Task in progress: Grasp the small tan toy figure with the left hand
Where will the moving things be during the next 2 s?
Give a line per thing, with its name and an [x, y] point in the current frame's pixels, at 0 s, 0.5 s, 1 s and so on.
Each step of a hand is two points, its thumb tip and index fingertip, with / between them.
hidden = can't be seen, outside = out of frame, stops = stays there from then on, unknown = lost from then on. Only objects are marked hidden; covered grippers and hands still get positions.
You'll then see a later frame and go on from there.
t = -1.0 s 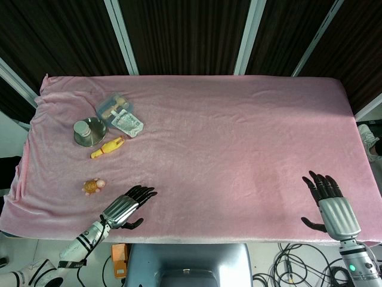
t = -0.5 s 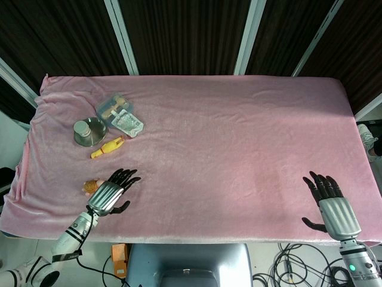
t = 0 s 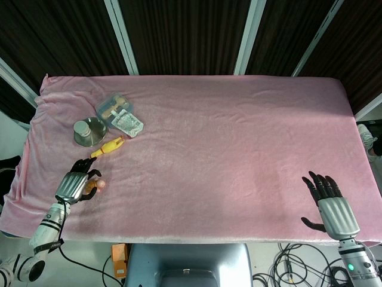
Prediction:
left robot hand: [95, 188]/[100, 176] [90, 190]/[94, 181] [93, 186]/[97, 179] [96, 188]/[99, 169] [83, 202]/[86, 173]

